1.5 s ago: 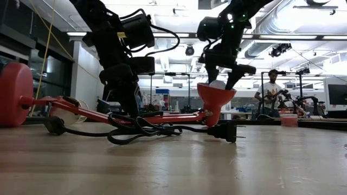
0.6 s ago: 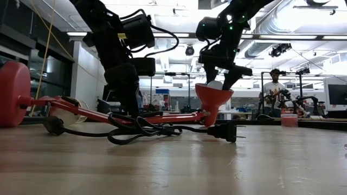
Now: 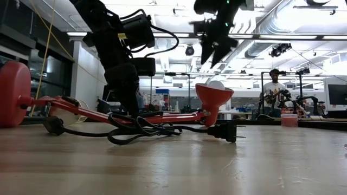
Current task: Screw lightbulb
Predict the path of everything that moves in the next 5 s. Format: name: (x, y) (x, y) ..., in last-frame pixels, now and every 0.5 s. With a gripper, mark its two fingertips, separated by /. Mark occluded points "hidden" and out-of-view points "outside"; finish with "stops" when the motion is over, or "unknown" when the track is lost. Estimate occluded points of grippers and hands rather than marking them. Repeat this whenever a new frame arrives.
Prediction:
right gripper: (202, 64)/(211, 68) (204, 73)/(216, 75) (207, 81)/(221, 81) (210, 88)/(225, 86) (218, 89)/(222, 86) (223, 90)/(217, 85) (224, 90)/(211, 84) (224, 89)/(211, 84) (222, 85)/(214, 82) (211, 77)/(225, 81) (209, 84)/(228, 87)

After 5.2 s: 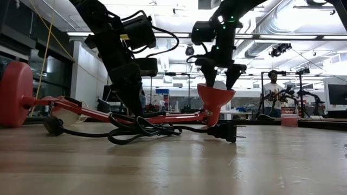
white light bulb: (217, 93) (217, 93) (217, 84) (221, 60) (224, 35) (220, 6) (225, 1) (229, 3) (221, 34) (228, 69) (235, 86)
left gripper: (141, 119)/(137, 116) (141, 119)/(137, 116) (141, 115)/(137, 112) (141, 101)/(136, 98) (142, 88)/(135, 84) (138, 43)/(115, 51) (121, 38)/(91, 59) (105, 52)/(74, 76) (105, 69)/(75, 76) (104, 72)/(75, 77) (104, 73)/(75, 77)
right gripper: (210, 88)/(228, 90) (217, 90)/(220, 87) (222, 82)/(218, 78) (225, 56)/(227, 53) (228, 31)/(236, 29) (225, 4)/(236, 8) (227, 0)/(235, 9) (230, 0)/(235, 15) (226, 23)/(233, 46) (233, 59)/(245, 76) (240, 78)/(254, 88)

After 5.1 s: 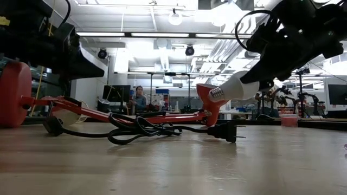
white light bulb: (235, 87) (248, 111) (272, 116) stops
left gripper: (104, 73)/(75, 77) (104, 73)/(75, 77) (105, 58)/(78, 64) (101, 56)/(73, 64) (97, 55)/(69, 63) (94, 51)/(67, 61) (92, 47)/(66, 59) stops
right gripper: (240, 80)/(255, 89) (244, 90)/(261, 95) (246, 49)/(241, 73) (256, 60)/(251, 79) (266, 71)/(261, 84) (276, 41)/(265, 61) (284, 10)/(268, 39) (281, 19)/(267, 47) stops

